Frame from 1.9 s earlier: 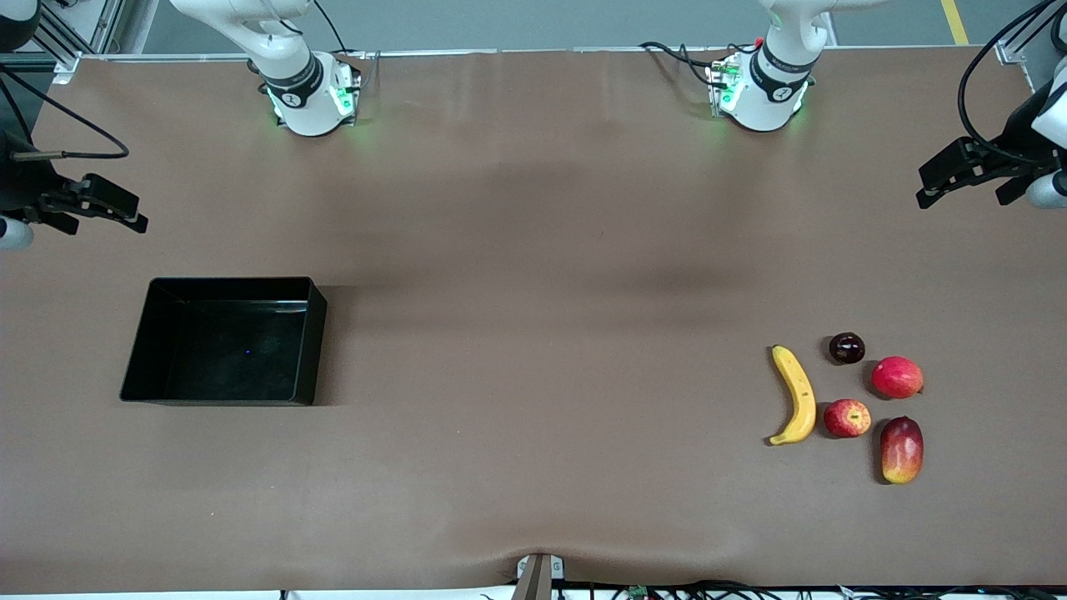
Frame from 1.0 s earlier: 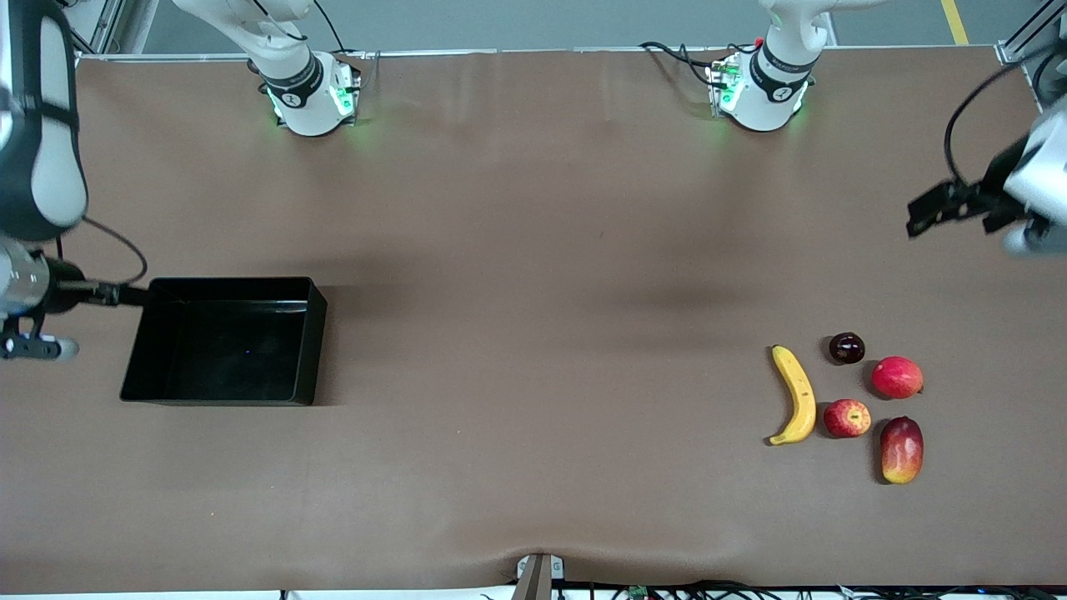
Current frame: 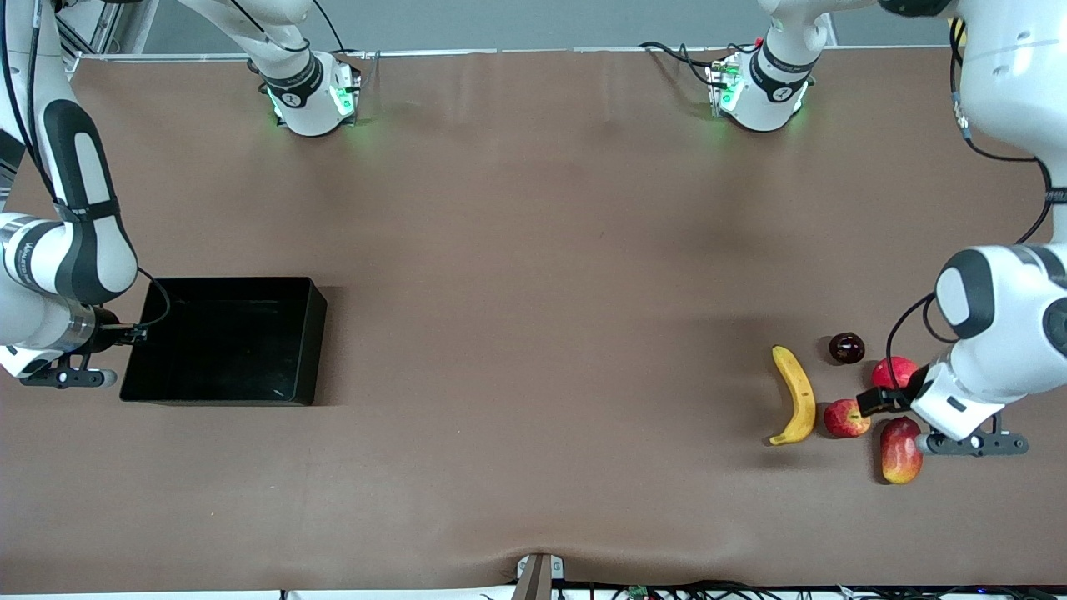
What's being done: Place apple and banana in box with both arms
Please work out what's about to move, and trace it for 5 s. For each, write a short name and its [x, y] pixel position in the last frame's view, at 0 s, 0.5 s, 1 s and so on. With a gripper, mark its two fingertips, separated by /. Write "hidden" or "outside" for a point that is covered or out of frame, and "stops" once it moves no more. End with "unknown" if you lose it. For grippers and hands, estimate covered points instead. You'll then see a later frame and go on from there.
black box: [225, 342] [243, 331] [261, 319] [296, 312] [417, 324] [522, 342] [563, 335] stops
red apple: [847, 418] [847, 418] [847, 418] [847, 419] [848, 423] [856, 428] [826, 407] [779, 390] hidden hidden hidden
robot's left gripper: [864, 412]/[918, 412] [850, 427]/[901, 427] [836, 424]/[885, 423] [826, 420]/[873, 420] [831, 423]/[863, 423] [842, 431]/[876, 433] [813, 403]/[850, 408] [745, 383]/[782, 388] [653, 350]/[688, 355] [600, 339]/[633, 342] [586, 321]/[616, 322]
robot's right gripper: [119, 339]/[165, 340] [141, 336]/[158, 336] [157, 328]/[159, 328] [200, 310]/[203, 310] [332, 308]/[335, 309] [445, 318]/[448, 319] [480, 318]/[488, 319] [398, 313]/[440, 321] [269, 299]/[321, 318] [167, 261]/[225, 285] [125, 239]/[182, 261]

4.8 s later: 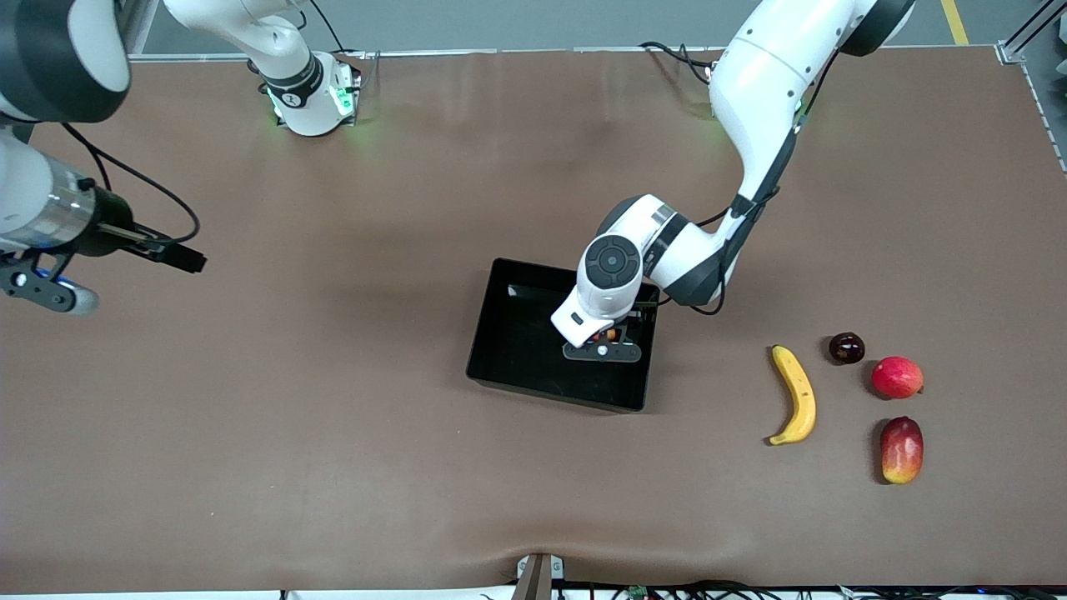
yellow banana: [797, 395] [797, 395] [797, 395] [797, 395] [797, 395] [797, 396] [787, 392] [738, 371] [651, 347] [564, 322] [549, 325]
robot's left gripper: [583, 325]/[613, 326] [587, 320]/[619, 321] [598, 344]/[647, 340] [740, 390]/[789, 376] [796, 411]/[841, 397] [782, 408]/[818, 400] [789, 404]/[807, 402] [741, 380]/[760, 379] [610, 337]/[630, 335] [558, 328]/[576, 327] [546, 335]/[564, 334]
robot's right gripper: [142, 240]/[199, 264] [89, 240]/[148, 255] [73, 233]/[137, 246] [91, 216]/[154, 226] stops

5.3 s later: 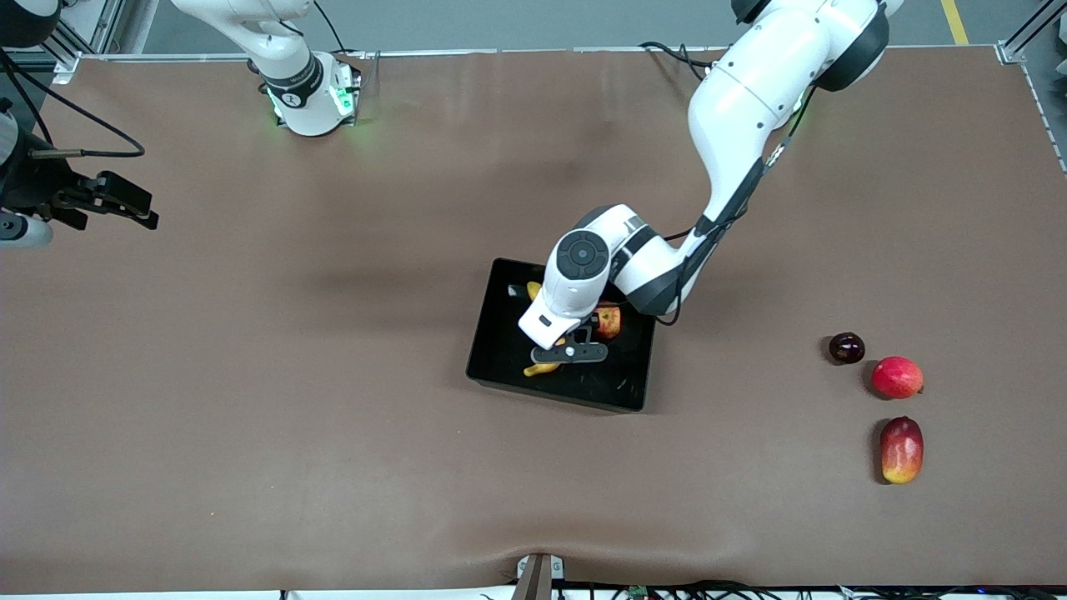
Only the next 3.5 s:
robot's left gripper: [546, 337]/[563, 336] [534, 338]/[561, 337] [574, 354]/[627, 348] [750, 364]/[813, 351] [853, 315]/[922, 306] [890, 269]/[961, 262] [890, 225]/[964, 220] [885, 212]/[958, 210]

